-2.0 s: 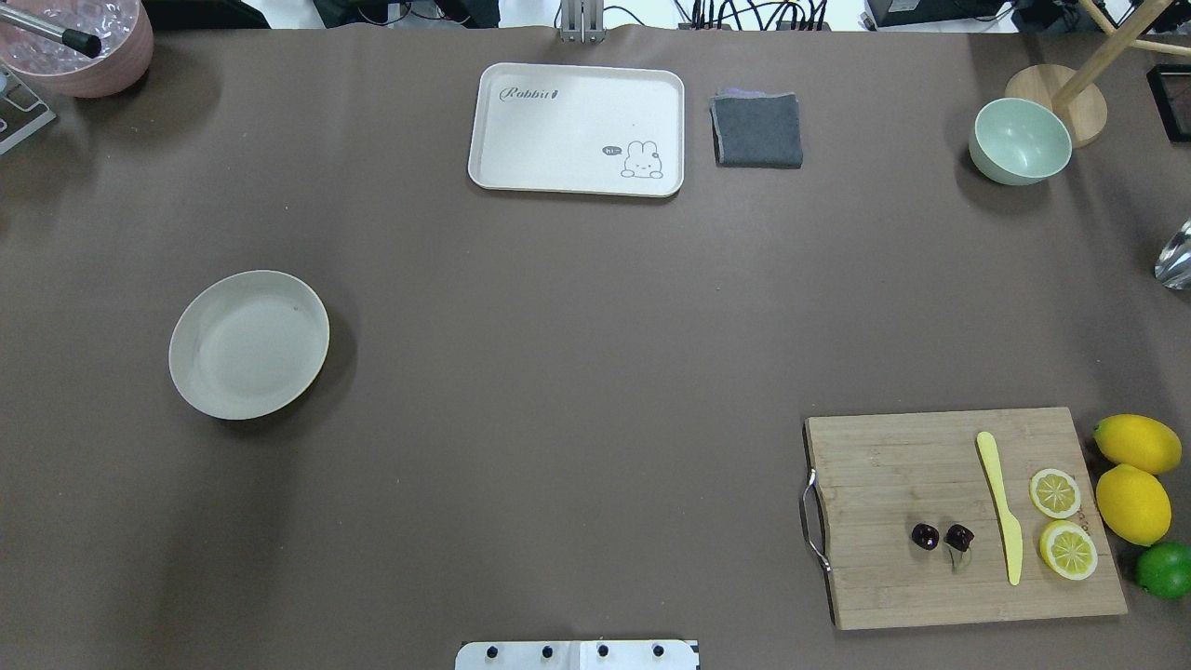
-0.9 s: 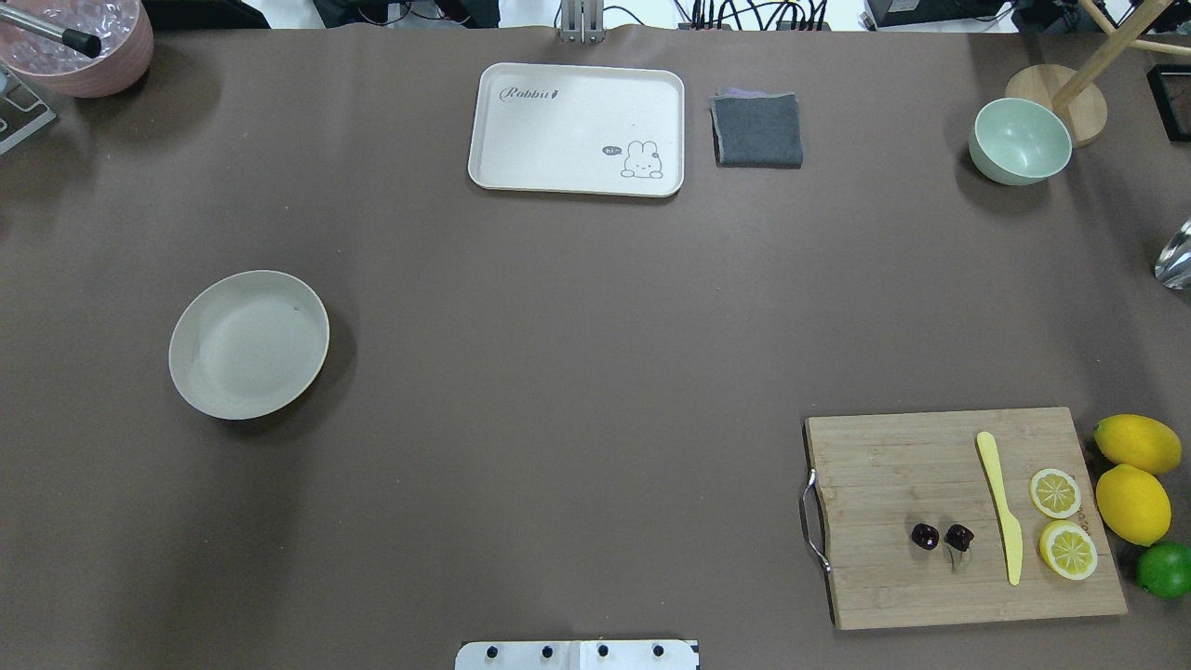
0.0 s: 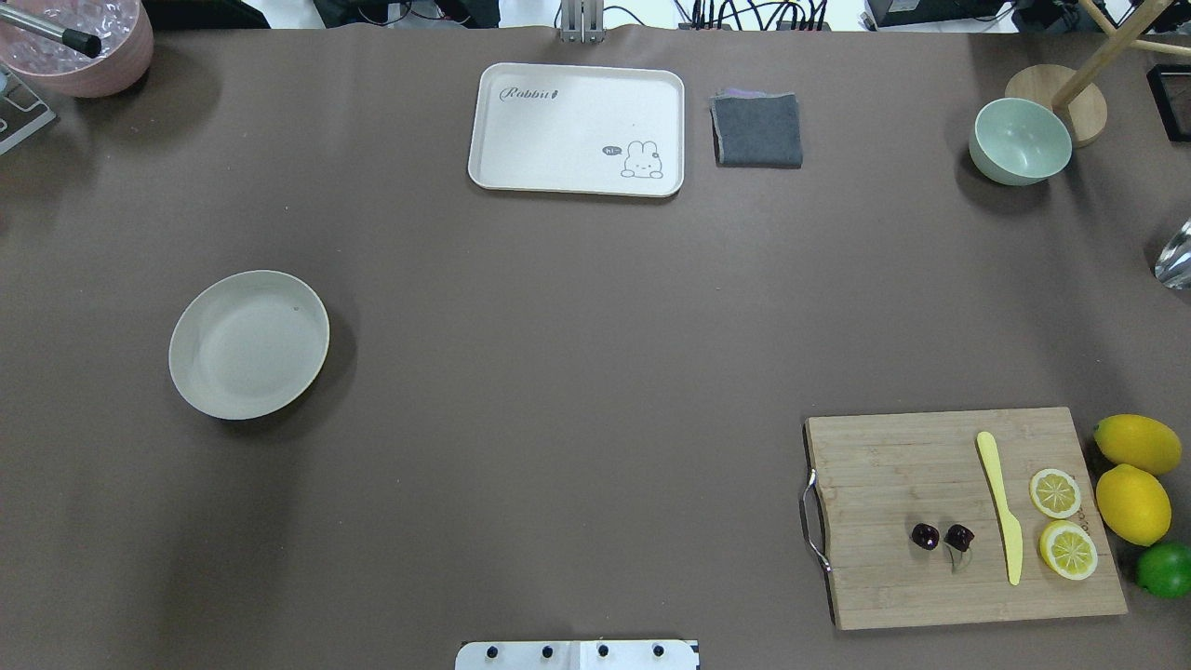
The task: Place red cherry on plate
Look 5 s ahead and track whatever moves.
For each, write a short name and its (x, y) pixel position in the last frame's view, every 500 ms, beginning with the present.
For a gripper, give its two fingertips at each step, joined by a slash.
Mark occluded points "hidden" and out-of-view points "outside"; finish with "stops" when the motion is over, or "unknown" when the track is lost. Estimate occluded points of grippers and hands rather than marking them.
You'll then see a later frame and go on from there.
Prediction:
round cream plate: (249, 344) (249, 344) (249, 344) (249, 344) (249, 344) (251, 344) (257, 344) (340, 310) (484, 293) (568, 333) (569, 338)
robot's left gripper: outside outside outside outside/(32, 299) (123, 329)/(174, 326) (157, 342)/(189, 341) (183, 338)/(185, 337) (250, 307)/(253, 307) (416, 301)/(418, 300) (488, 342)/(492, 341) (452, 321)/(497, 309)
robot's right gripper: outside outside (1179, 232)/outside (1023, 275)/(1093, 265) (1004, 282)/(1072, 273) (1003, 283)/(1072, 273) (1003, 283)/(1072, 273) (1001, 282)/(1069, 272) (1001, 282)/(1069, 273) (997, 285)/(1064, 275) (957, 302)/(1022, 297)

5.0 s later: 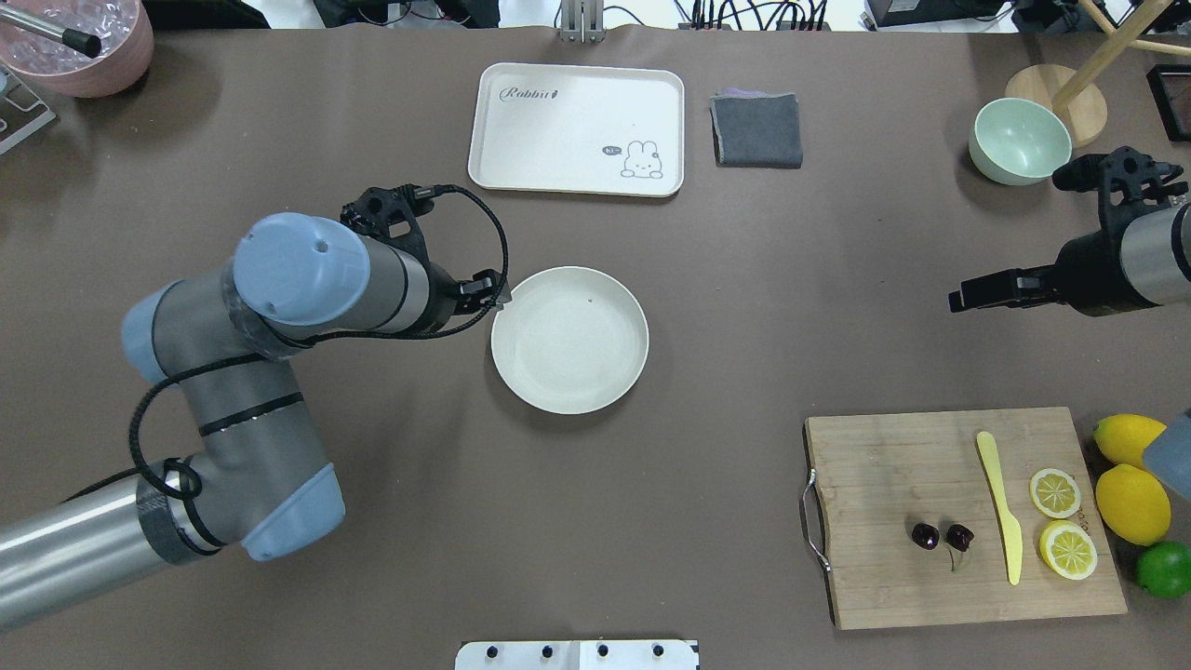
pair of dark red cherries: (942, 540) (942, 540) (942, 540) (942, 540) hidden hidden hidden hidden hidden hidden (867, 476)
robot's left gripper: (440, 316)/(490, 302) (211, 215)/(293, 206) outside outside outside outside outside stops
robot's right gripper: (954, 306)/(1020, 301) (969, 384)/(1040, 383) (945, 444)/(1020, 446) (908, 503)/(981, 504) (917, 525)/(988, 523) (912, 532)/(982, 529) (912, 532)/(977, 530) (912, 532)/(971, 530) (916, 531)/(959, 529) (900, 510)/(943, 510) (843, 463)/(885, 465)

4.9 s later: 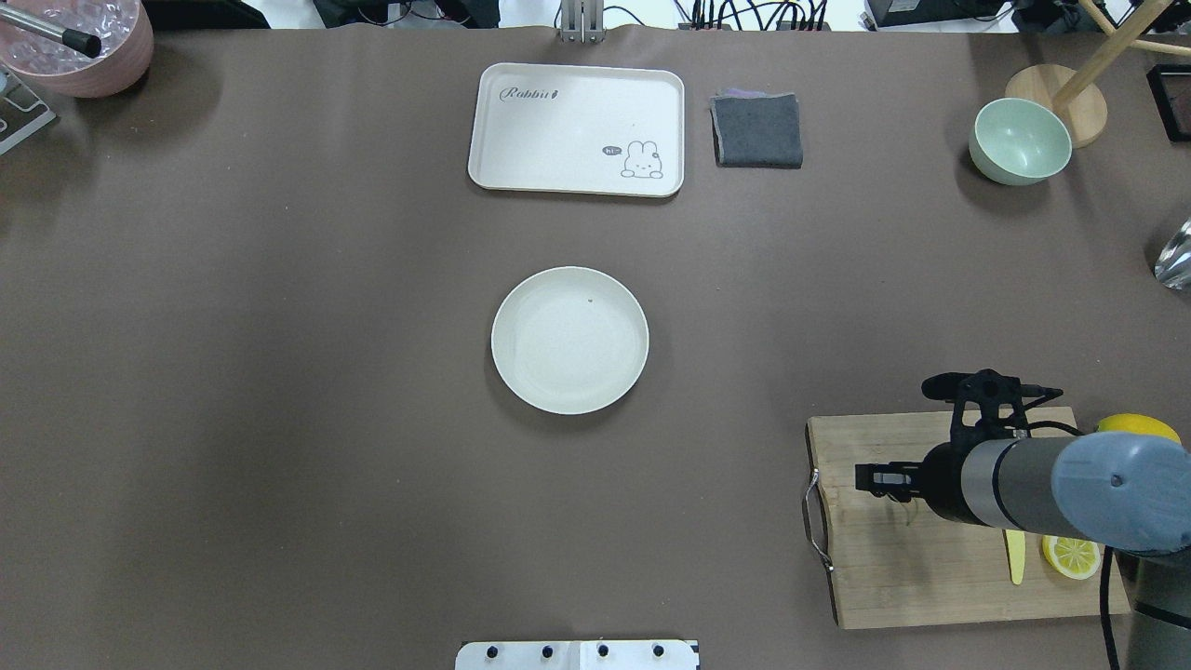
pair of dark red cherries: (890, 491) (783, 423) (687, 389) (591, 356) (575, 350) stops
robot's right gripper: (860, 475)/(902, 477) (759, 414)/(804, 418) (637, 368)/(681, 374) (560, 334)/(606, 340) (533, 316)/(606, 322) (649, 269)/(726, 266) (887, 207)/(965, 189) (1173, 203)/outside outside outside outside

